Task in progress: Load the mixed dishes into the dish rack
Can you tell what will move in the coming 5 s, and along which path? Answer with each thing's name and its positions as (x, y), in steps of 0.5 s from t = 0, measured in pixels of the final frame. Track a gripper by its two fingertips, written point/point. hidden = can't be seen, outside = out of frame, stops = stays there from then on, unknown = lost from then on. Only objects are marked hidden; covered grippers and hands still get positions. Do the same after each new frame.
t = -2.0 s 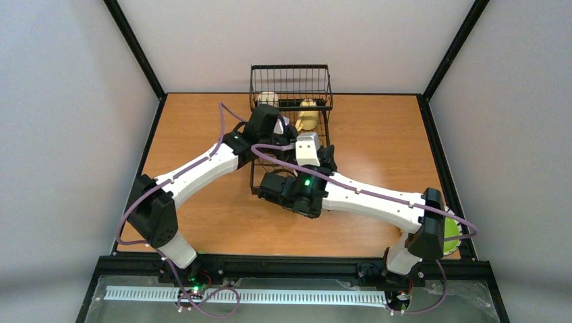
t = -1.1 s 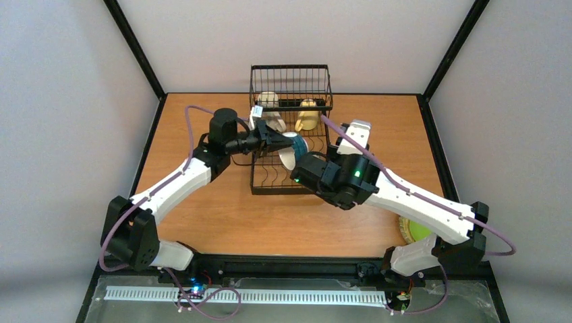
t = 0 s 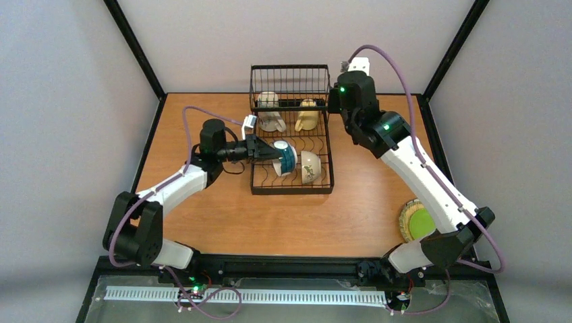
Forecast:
teal and white bowl: (284, 158) (286, 165) (285, 165) (285, 166) (284, 165) (284, 164) (281, 166) (279, 167) stops
left gripper: (282, 153)/(280, 156) (283, 161)/(281, 164) (281, 161)/(279, 164) (280, 161)/(278, 164) (280, 160)/(277, 163) (280, 159)/(277, 163) (278, 161)/(275, 165) (275, 161)/(272, 165) (272, 160)/(269, 165) (266, 156)/(264, 162) (258, 153)/(255, 159)
right gripper: (330, 100)/(330, 110) (328, 101)/(328, 112) (322, 99)/(322, 110) (317, 98)/(318, 109) (315, 97)/(316, 108) (314, 97)/(314, 108) (311, 98)/(312, 109) (309, 99)/(311, 109) (307, 99)/(309, 110) (314, 98)/(315, 109) (332, 97)/(332, 108)

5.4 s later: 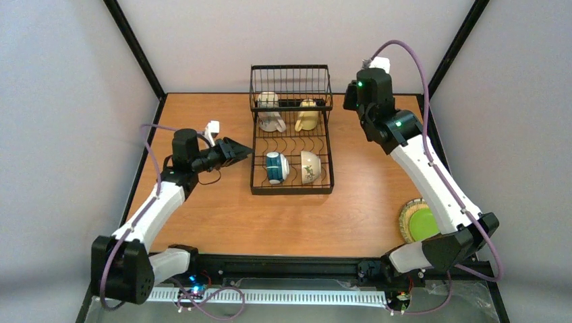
green plate: (433, 229) (433, 229) (433, 229) (433, 229) (433, 229) (433, 229) (433, 229) (433, 229) (430, 228) (417, 222) (397, 215)
woven yellow plate: (428, 226) (428, 226) (428, 226) (428, 226) (428, 226) (428, 226) (428, 226) (428, 226) (425, 225) (412, 220) (393, 212)
plate with striped rim: (431, 227) (431, 227) (431, 227) (431, 227) (431, 227) (431, 227) (431, 227) (431, 227) (427, 225) (415, 219) (396, 212)
left gripper: (252, 150)/(248, 156) (268, 162)/(265, 166) (275, 171)/(273, 174) (277, 175)/(274, 178) (278, 178)/(275, 181) (276, 181)/(273, 184) (275, 182)/(273, 185) (275, 182)/(273, 185) (276, 178)/(273, 181) (274, 181)/(272, 183) (273, 185)/(270, 187)
right gripper: (347, 96)/(346, 108) (397, 168)/(391, 171) (432, 203)/(424, 204) (446, 209)/(440, 210) (453, 214)/(447, 214) (458, 221)/(451, 221) (461, 226)/(455, 226) (462, 232)/(457, 233) (459, 234)/(453, 235) (447, 225)/(442, 227) (430, 213)/(425, 215)

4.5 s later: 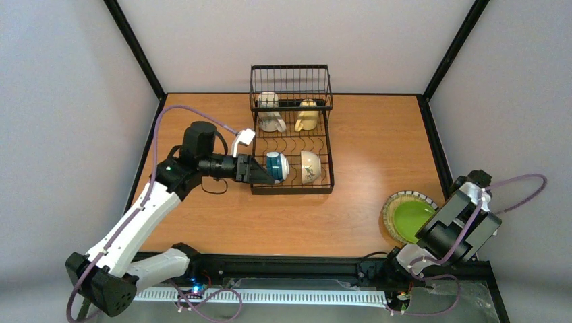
green plate: (417, 222) (397, 215) (377, 208) (361, 202) stops
woven yellow plate: (412, 220) (393, 212) (374, 205) (358, 200) stops
plate with striped rim: (415, 219) (396, 212) (376, 205) (361, 200) stops
left gripper: (274, 181)/(272, 183) (273, 185)/(270, 187) (271, 188)/(269, 191) (271, 192)/(268, 194) (271, 195)/(268, 198) stops
right gripper: (447, 225)/(442, 227) (430, 213)/(425, 215) (413, 201)/(408, 202) (403, 183)/(397, 185) (392, 173)/(385, 174) (368, 203)/(361, 204) (363, 228)/(357, 229) (369, 239)/(362, 241) (371, 243)/(365, 244) (370, 237)/(364, 239) (368, 230)/(362, 231)

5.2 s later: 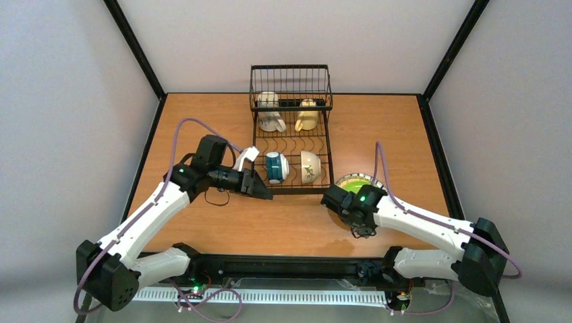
left gripper: (273, 197)/(271, 199) (288, 200)/(285, 202) (296, 196)/(293, 198) (310, 193)/(306, 195) (325, 191)/(322, 193) (339, 190)/(336, 191) (346, 193)/(342, 194) (352, 196)/(347, 196) (354, 197)/(346, 196) stops
right gripper: (367, 227)/(361, 228) (383, 218)/(377, 217) (383, 209)/(379, 206) (381, 203)/(379, 203) (379, 198)/(380, 201) (377, 194)/(381, 199) (377, 194)/(380, 198) (376, 194)/(380, 198) (375, 193)/(379, 198) (374, 193)/(378, 197) (372, 197)/(376, 202)

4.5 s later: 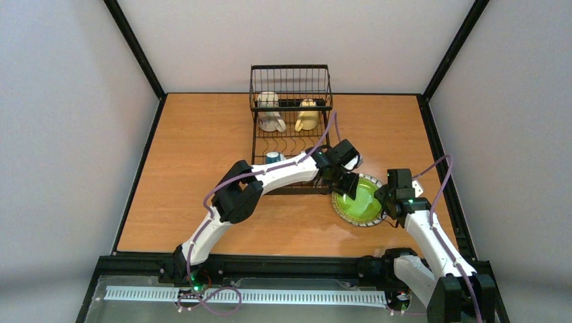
green plate: (359, 200) (357, 199) (356, 198) (355, 196) (358, 193) (368, 184) (377, 157) (380, 107) (377, 66) hidden (335, 61)
left gripper: (356, 199)/(344, 195) (356, 199)/(343, 196) (356, 200)/(342, 196) (356, 199)/(342, 195) (354, 198)/(343, 195) (354, 190)/(350, 189) (356, 169)/(352, 170) (337, 152)/(334, 156) (309, 150)/(305, 154) (291, 153)/(288, 157) (286, 153)/(283, 157)
right gripper: (374, 193)/(378, 197) (372, 197)/(376, 202) (370, 202)/(374, 206) (369, 203)/(373, 208) (372, 201)/(376, 205) (381, 190)/(384, 195) (388, 166)/(392, 170) (386, 117)/(391, 122) (365, 73)/(370, 76) (342, 64)/(347, 65) (333, 65)/(338, 65)

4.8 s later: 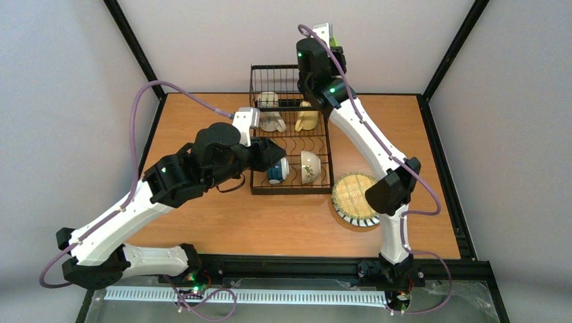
green plate: (336, 59) (332, 65) (328, 70) (325, 73) (326, 66) (326, 66) (327, 69) (326, 74) (325, 79) stops
left gripper: (286, 153)/(283, 157) (286, 154)/(283, 158) (285, 155)/(283, 159) (285, 155)/(282, 160) (285, 155)/(282, 160) (285, 159)/(283, 163) (287, 170)/(284, 174) (285, 171)/(283, 174) (284, 171)/(282, 175) (292, 174)/(289, 177) (300, 177)/(296, 180)
right gripper: (334, 62)/(340, 62) (330, 68)/(336, 68) (327, 73)/(332, 73) (324, 76)/(329, 76) (324, 70)/(330, 70) (324, 70)/(329, 70) (325, 70)/(331, 70) (324, 74)/(334, 74) (324, 79)/(336, 79) (329, 84)/(343, 84) (335, 90)/(349, 90)

